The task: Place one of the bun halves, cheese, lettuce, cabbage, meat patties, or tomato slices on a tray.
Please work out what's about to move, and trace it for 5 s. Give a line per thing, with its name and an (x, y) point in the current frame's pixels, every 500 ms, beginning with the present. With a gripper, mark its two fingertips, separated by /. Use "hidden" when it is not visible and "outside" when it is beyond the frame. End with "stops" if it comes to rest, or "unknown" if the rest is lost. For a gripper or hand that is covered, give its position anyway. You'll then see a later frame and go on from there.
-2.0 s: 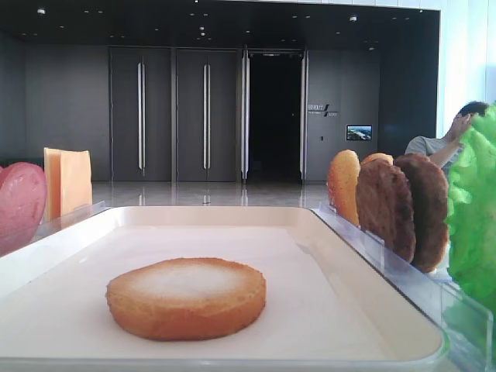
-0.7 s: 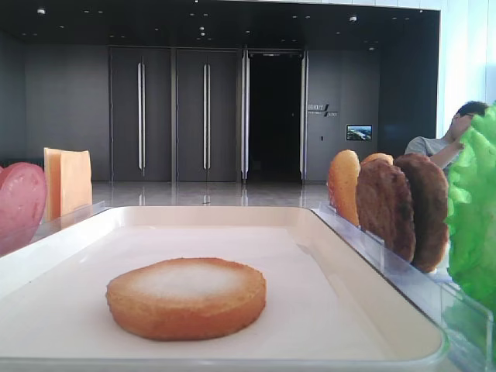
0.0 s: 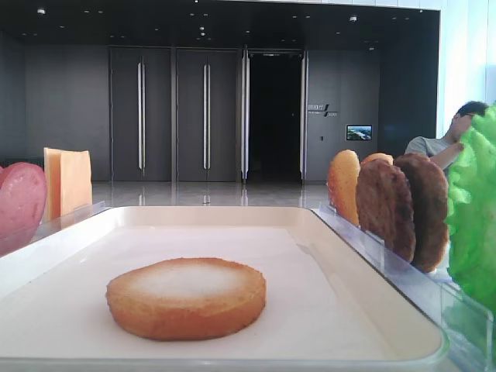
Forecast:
robot's right gripper: outside outside outside outside outside outside outside outside (475, 52)/outside (476, 52)/outside (473, 77)/outside

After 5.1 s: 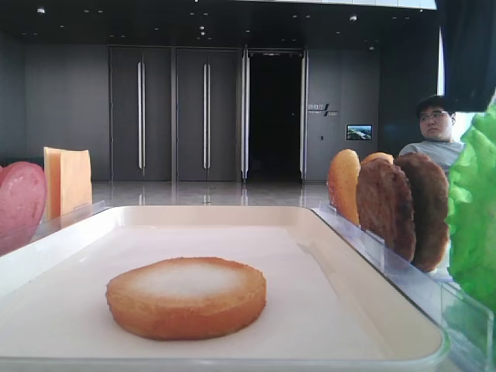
green lettuce leaf: (493, 212) (492, 210) (487, 202) (444, 113) (321, 43) (175, 14) (110, 68) (84, 149) (104, 180) (123, 211) (150, 215)
robot's right gripper: (468, 95)/outside outside outside outside outside outside outside (77, 42)/(78, 44) (120, 67)/(121, 68) (113, 97)/(114, 98) (145, 122)/(146, 123)

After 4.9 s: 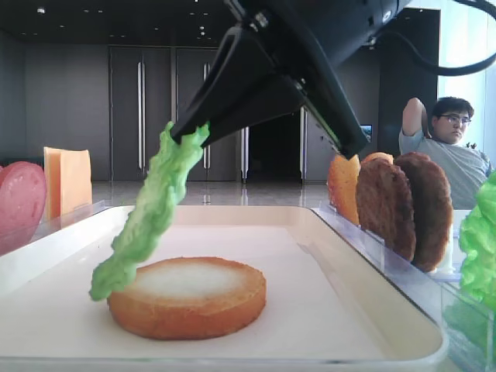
green lettuce leaf: (150, 212) (150, 228) (147, 237) (147, 237) (153, 228) (166, 211) (166, 200) (167, 203) (164, 220) (172, 229) (180, 245)
toasted bun half: (186, 298) (186, 298) (186, 298) (186, 298) (186, 298) (188, 297) (188, 297) (188, 297) (172, 298) stops
robot's right gripper: (132, 120)/(133, 121) (149, 131)/(150, 132) (148, 145)/(149, 145) (141, 138)/(142, 139) (157, 133)/(157, 134) (173, 125)/(173, 126) (163, 111)/(164, 112) (165, 113)/(165, 114) (170, 132)/(172, 134) (165, 125)/(177, 141) (146, 98)/(196, 167)

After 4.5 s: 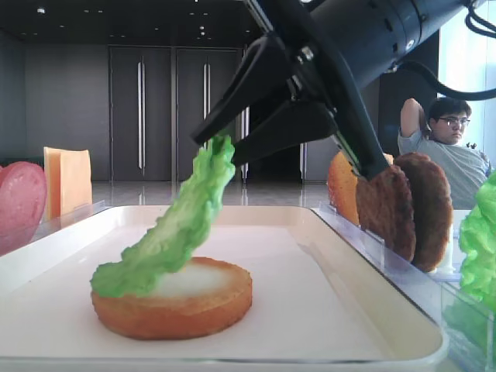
green lettuce leaf: (171, 229) (180, 244) (188, 259) (197, 275) stops
robot's right gripper: (166, 126)/(176, 140) (146, 99)/(195, 167) (162, 110)/(226, 185) (205, 63)/(274, 134) (345, 46)/(415, 68) (387, 18)/(456, 28) outside outside outside stops

